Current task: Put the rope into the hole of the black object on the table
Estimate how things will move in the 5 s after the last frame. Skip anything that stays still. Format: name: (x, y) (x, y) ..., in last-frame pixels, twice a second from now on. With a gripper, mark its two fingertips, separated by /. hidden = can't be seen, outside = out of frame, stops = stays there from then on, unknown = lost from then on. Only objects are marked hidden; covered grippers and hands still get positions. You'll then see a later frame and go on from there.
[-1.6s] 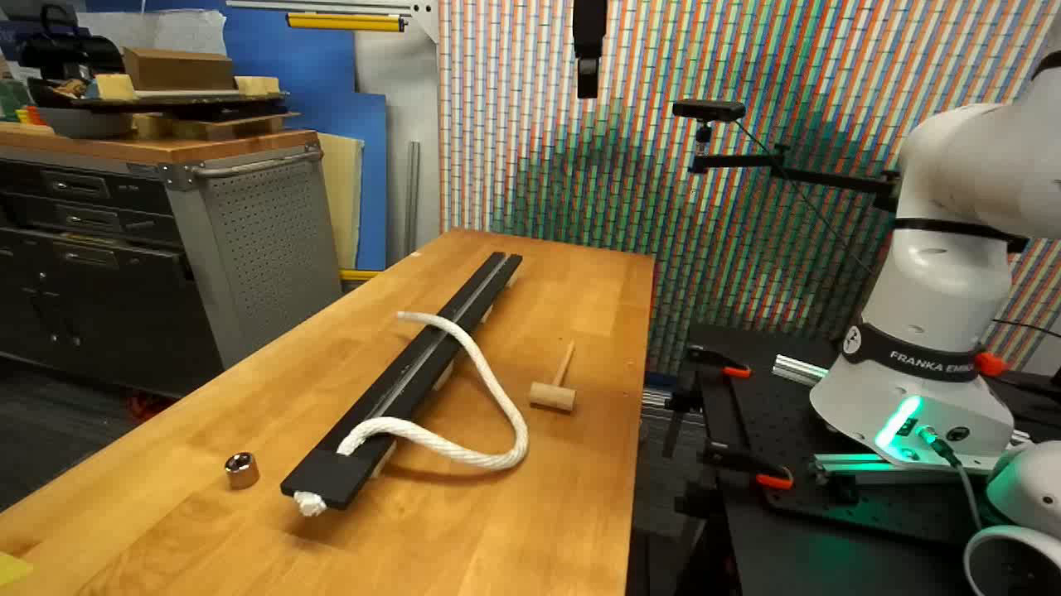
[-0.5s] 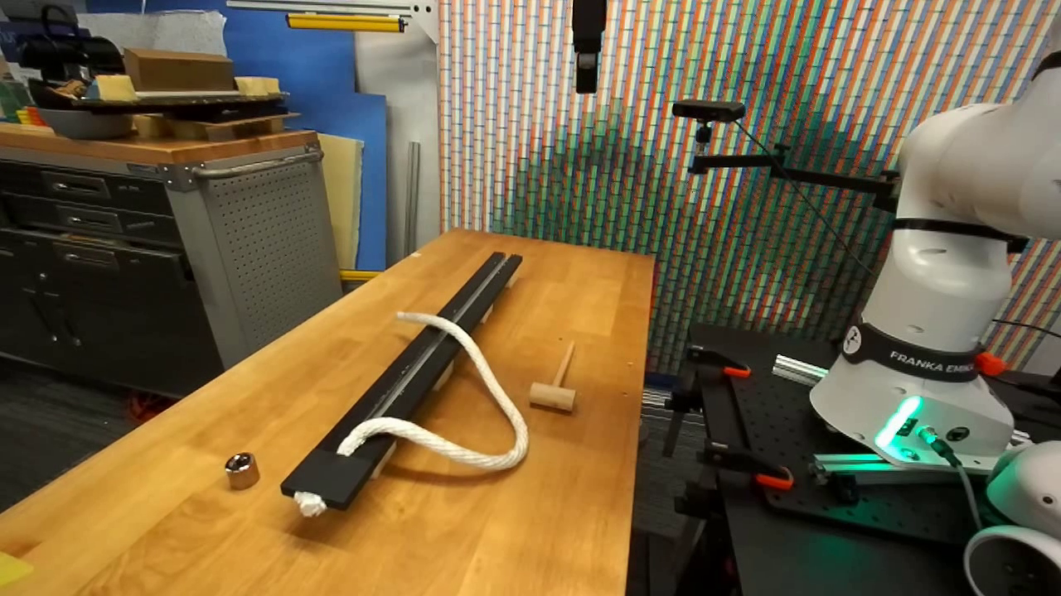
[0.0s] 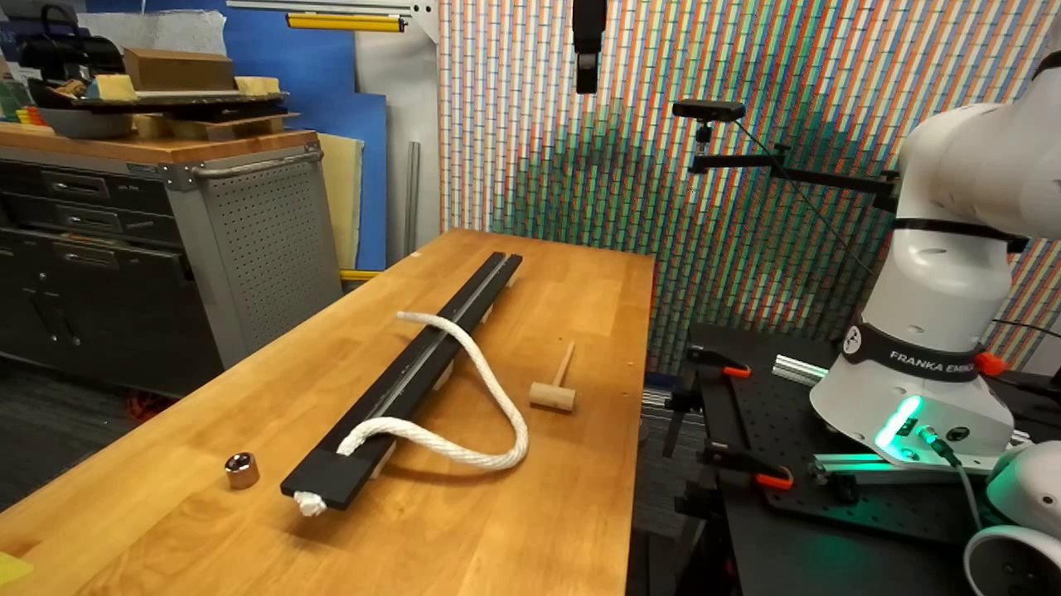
gripper: (589, 82)/(587, 93) (555, 100)/(537, 113) (497, 142)/(461, 160) (447, 175)/(407, 195) (413, 206)/(372, 228) (407, 242)/(365, 265) (415, 262)/(376, 288) (422, 276)/(383, 303) (424, 291)/(384, 316) (430, 299)/(390, 324) (425, 311)/(402, 325)

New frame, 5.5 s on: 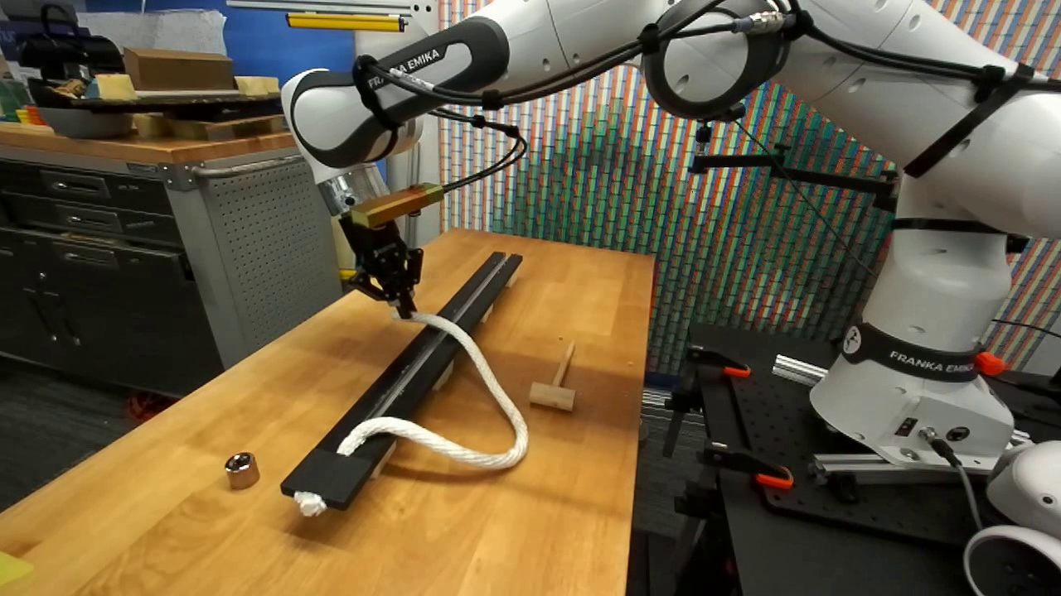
white rope: (444, 416) (438, 402) (431, 385) (426, 370) (426, 366) (429, 366) (431, 364) (428, 365) (424, 367) stops
gripper: (414, 314)/(410, 316) (405, 296)/(401, 298) (412, 254)/(408, 255) (434, 211)/(430, 212) (473, 205)/(469, 206) (508, 205)/(503, 206) (513, 201)/(508, 202) (512, 212)/(508, 213) (512, 220)/(508, 221) (515, 232)/(511, 233) (507, 246)/(503, 247)

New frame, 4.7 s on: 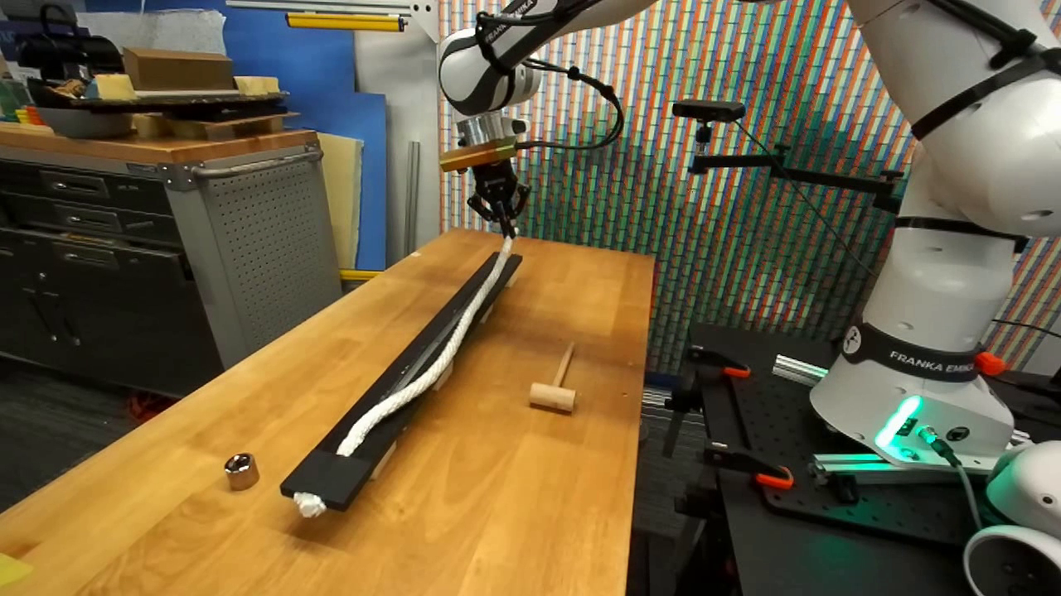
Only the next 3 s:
gripper: (514, 237)/(510, 237) (503, 248)/(499, 249) (505, 255)/(501, 256) (505, 259)/(501, 259) (511, 257)/(497, 258) (521, 248)/(488, 250) (509, 222)/(471, 223)

